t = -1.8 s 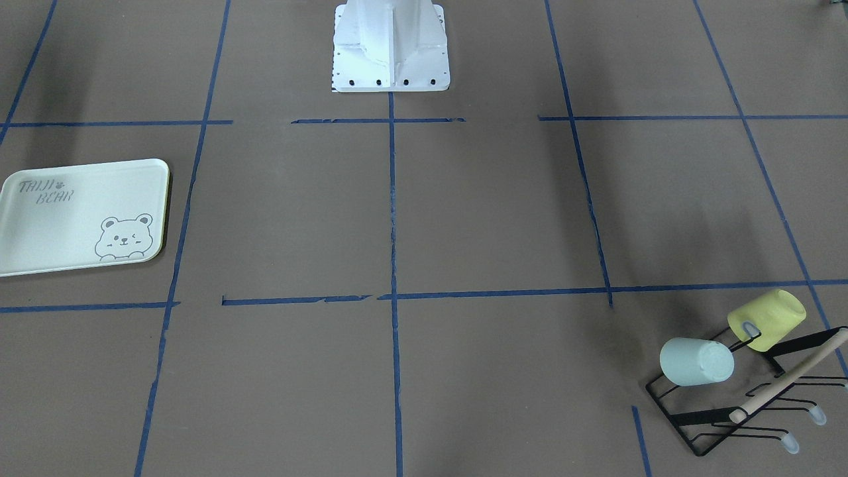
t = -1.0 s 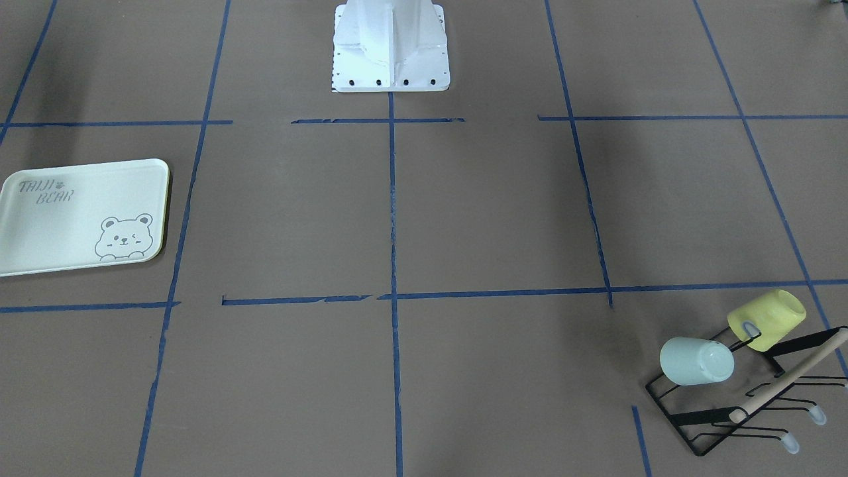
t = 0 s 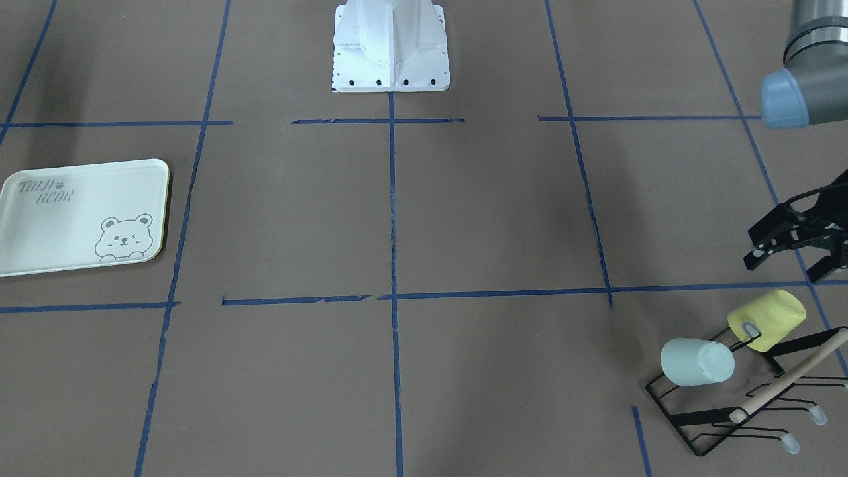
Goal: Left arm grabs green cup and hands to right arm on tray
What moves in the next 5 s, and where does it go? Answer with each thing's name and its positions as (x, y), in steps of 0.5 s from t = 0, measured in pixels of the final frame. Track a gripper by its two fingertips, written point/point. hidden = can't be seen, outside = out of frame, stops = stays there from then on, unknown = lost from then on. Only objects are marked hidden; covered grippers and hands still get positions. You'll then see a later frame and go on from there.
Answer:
pale green cup: (697, 362) (697, 362) (697, 362) (697, 362) (697, 362) (697, 362) (698, 362) (702, 363) (724, 351) (752, 337) (748, 316)
right gripper: (749, 265)/(811, 277) (718, 306)/(779, 315) (687, 346)/(747, 352) (673, 352)/(733, 359) (674, 354)/(729, 358) (678, 358)/(728, 358) (683, 361)/(726, 358) (688, 364)/(723, 358) (713, 351)/(744, 345) (743, 333)/(773, 329) (742, 310)/(770, 307)

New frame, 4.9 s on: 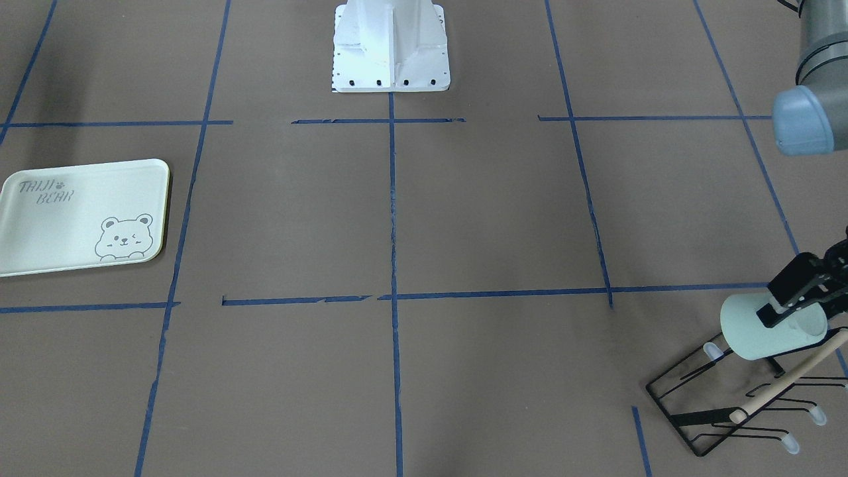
pale green cup: (772, 326) (686, 290) (600, 255) (520, 209) (448, 153) (420, 119) (402, 91) (384, 63) (377, 57) (372, 52) (370, 50)
left gripper: outside outside (33, 119)/(4, 140) (78, 103)/(55, 131) (169, 69)/(157, 112) (229, 46)/(224, 92) (282, 24)/(285, 72) (333, 4)/(342, 53) (342, 3)/(341, 52) (353, 9)/(342, 51) (367, 24)/(347, 50)
right gripper: (765, 321)/(794, 317) (682, 284)/(709, 282) (600, 248)/(624, 248) (523, 201)/(544, 205) (451, 143)/(468, 153) (425, 111)/(441, 122) (409, 83)/(423, 95) (393, 57)/(405, 69) (386, 51)/(399, 64) (381, 46)/(394, 60) (379, 42)/(394, 58)

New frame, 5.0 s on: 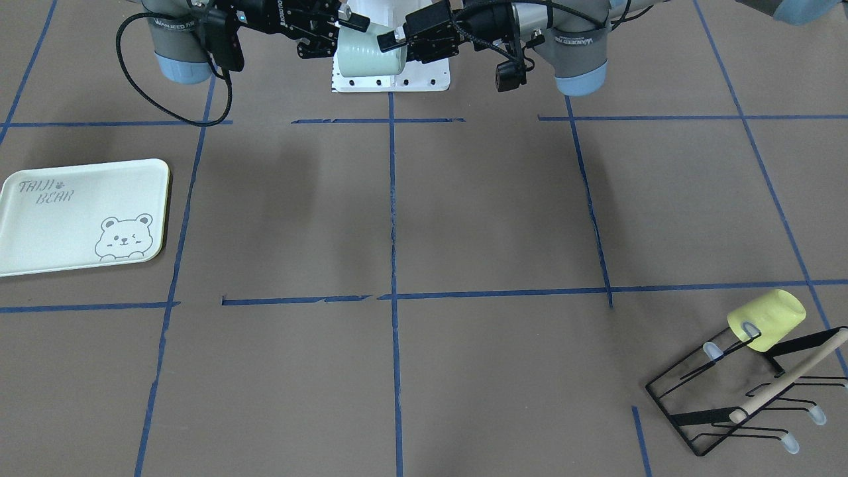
pale green cup: (370, 50) (369, 50) (368, 49) (347, 77) (307, 134) (250, 183) (150, 210) hidden hidden hidden hidden
left gripper: (367, 24)/(347, 50) (367, 25)/(350, 45) (367, 27)/(354, 40) (350, 58)/(337, 65) (316, 118)/(301, 121) (266, 170)/(249, 170) (175, 199)/(159, 199) outside outside outside outside
right gripper: (379, 42)/(394, 58) (381, 41)/(397, 60) (383, 40)/(400, 63) (410, 84)/(432, 102) (461, 173)/(494, 179) (526, 237)/(570, 236) (625, 237)/(681, 241) outside outside outside outside

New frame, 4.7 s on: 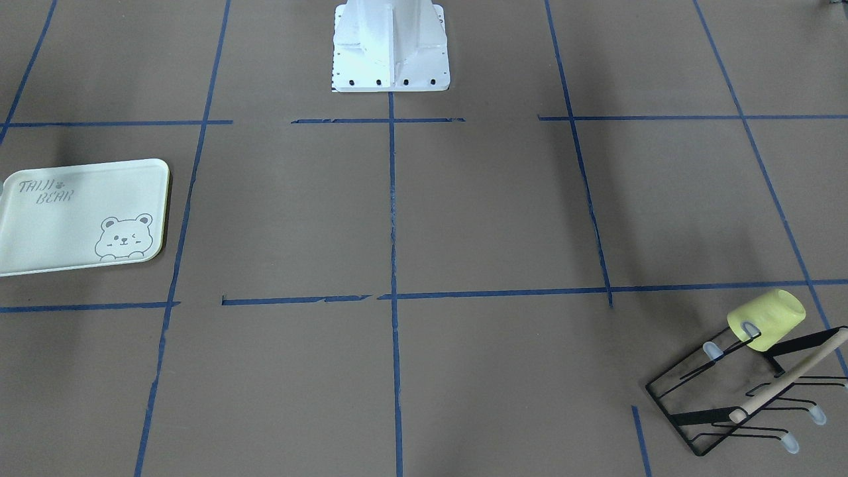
pale green cup: hidden hidden (38, 199) (72, 203) (80, 207) (74, 212) (69, 215) (71, 212) stops
left gripper: outside outside (59, 191)/(39, 191) (71, 192)/(51, 196) (69, 188)/(45, 189) (60, 182)/(29, 177) (52, 178)/(16, 167) outside outside outside outside

